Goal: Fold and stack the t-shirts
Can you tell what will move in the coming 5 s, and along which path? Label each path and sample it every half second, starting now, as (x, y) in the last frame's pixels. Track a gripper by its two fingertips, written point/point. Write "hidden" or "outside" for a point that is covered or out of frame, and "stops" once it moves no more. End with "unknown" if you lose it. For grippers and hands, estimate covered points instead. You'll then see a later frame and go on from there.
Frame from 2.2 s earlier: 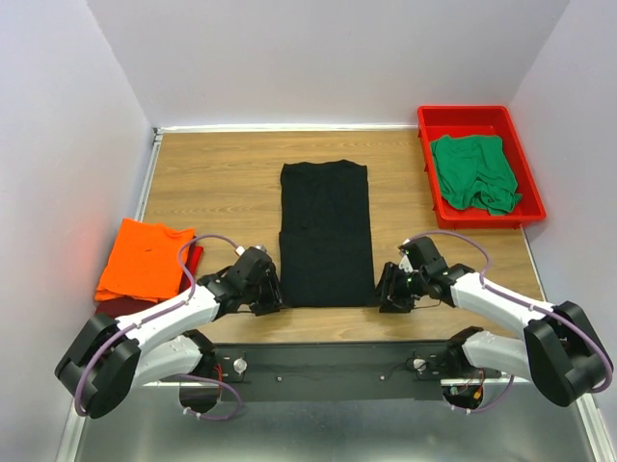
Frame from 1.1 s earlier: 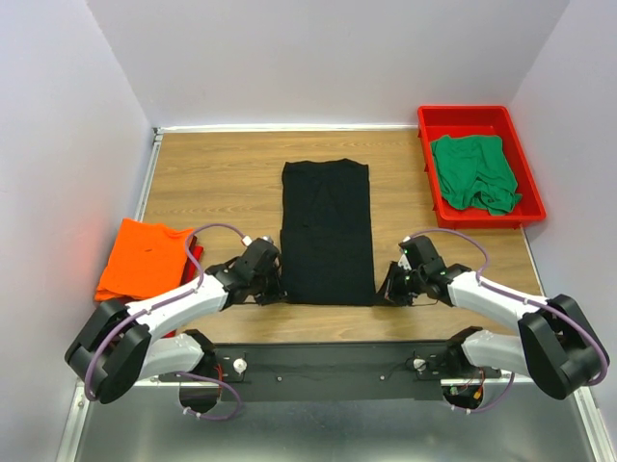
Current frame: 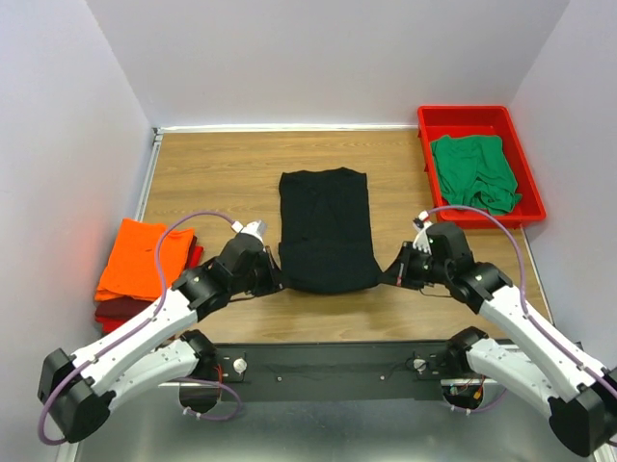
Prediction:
black t-shirt: (326, 233) (325, 232) (325, 218) (325, 208) (323, 199) (329, 234) (331, 248) (323, 219) (319, 203) (318, 200) (326, 218)
robot's left gripper: (291, 283)/(291, 283) (302, 266)/(302, 266) (292, 229)/(292, 229) (292, 198)/(292, 198) (288, 191)/(288, 191) (294, 212)/(294, 212) (294, 232)/(294, 232) (285, 207)/(285, 207) (275, 177)/(281, 173) (272, 166)/(278, 164) (301, 214)/(301, 214)
robot's right gripper: (379, 278)/(379, 278) (383, 258)/(383, 258) (371, 216)/(371, 216) (360, 174)/(360, 174) (344, 169)/(344, 169) (355, 206)/(355, 206) (374, 228)/(374, 228) (368, 200)/(368, 200) (355, 174)/(369, 182) (348, 170)/(364, 176) (330, 205)/(345, 208)

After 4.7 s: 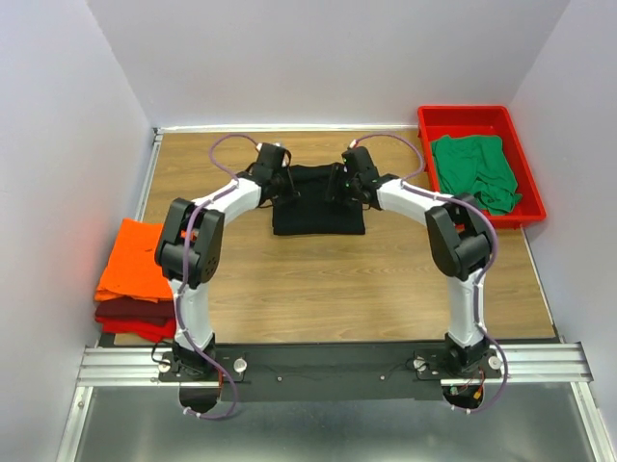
black t-shirt: (318, 200) (334, 235) (340, 261) (340, 256) (342, 250) (340, 245) (340, 245) (340, 245) (340, 245) (351, 244) (331, 238)
robot's left gripper: (297, 199)/(297, 199) (312, 250)/(312, 250) (301, 249)/(301, 249) (298, 237)/(298, 237) (300, 224)/(300, 224) (295, 204)/(295, 204) (282, 197)/(290, 194) (274, 254)/(289, 249) (297, 250)/(311, 246) (313, 249)/(313, 249) (293, 237)/(293, 237)
robot's right gripper: (325, 197)/(340, 201) (341, 236)/(356, 238) (346, 234)/(360, 235) (343, 232)/(355, 232) (346, 214)/(357, 215) (362, 200)/(372, 203) (363, 200)/(373, 204) (369, 194)/(381, 198) (375, 223)/(388, 227) stops

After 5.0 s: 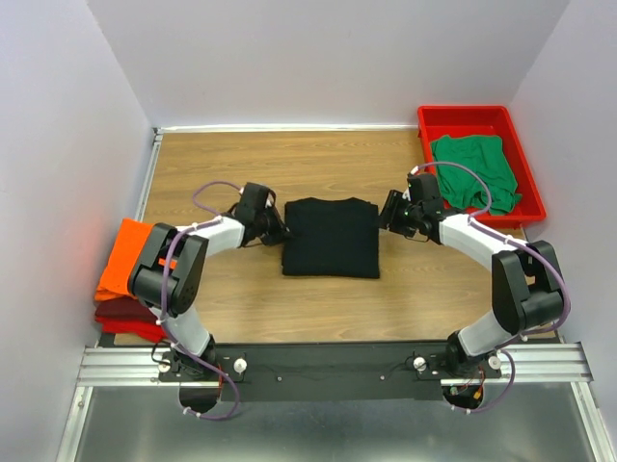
black t-shirt: (331, 238) (299, 220) (267, 203) (237, 192) (201, 201) (177, 210) (159, 208) (151, 221) (146, 242) (141, 251) (141, 251)
robot's left gripper: (293, 237)/(293, 237) (240, 201)/(240, 201) (232, 217)/(232, 217) (203, 182)/(203, 182) (168, 190)/(168, 190) (148, 187)/(148, 187) (127, 176)/(127, 176) (126, 201)/(126, 201) (126, 259)/(134, 243) (122, 248)/(140, 216) (225, 202)/(251, 185)
robot's right gripper: (376, 223)/(389, 228) (373, 222)/(386, 227) (366, 224)/(379, 228) (359, 220)/(372, 224) (352, 220)/(365, 223) (347, 221)/(360, 223) (346, 219)/(359, 221) (344, 219)/(357, 222) (340, 226)/(353, 227) (339, 226)/(352, 228) (343, 217)/(357, 219)

